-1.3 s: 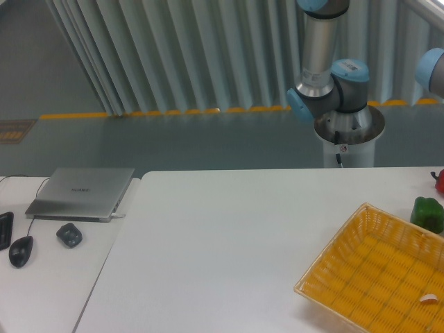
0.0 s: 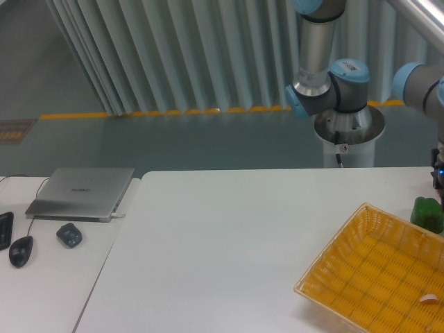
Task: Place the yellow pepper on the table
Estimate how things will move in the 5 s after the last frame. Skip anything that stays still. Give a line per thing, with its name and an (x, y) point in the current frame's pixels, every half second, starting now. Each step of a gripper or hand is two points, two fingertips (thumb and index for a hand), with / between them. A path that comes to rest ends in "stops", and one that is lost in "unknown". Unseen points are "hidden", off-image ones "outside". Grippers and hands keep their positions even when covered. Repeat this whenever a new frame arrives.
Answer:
gripper: outside outside outside outside outside outside outside outside/(443, 293) outside outside outside

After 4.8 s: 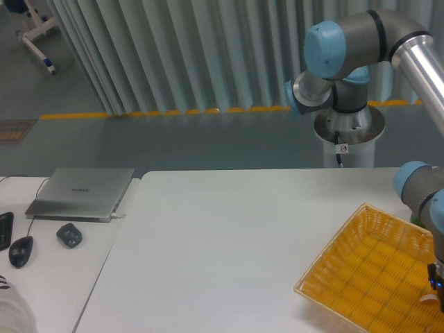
yellow pepper: hidden hidden hidden (442, 286) (440, 264) (438, 224) hidden hidden hidden hidden hidden
human hand: outside outside outside outside outside outside outside (0, 236)/(5, 228) (9, 245)/(17, 235) stops
gripper: outside outside outside outside (439, 254)/(430, 243) (443, 229)/(434, 218) outside outside outside outside outside

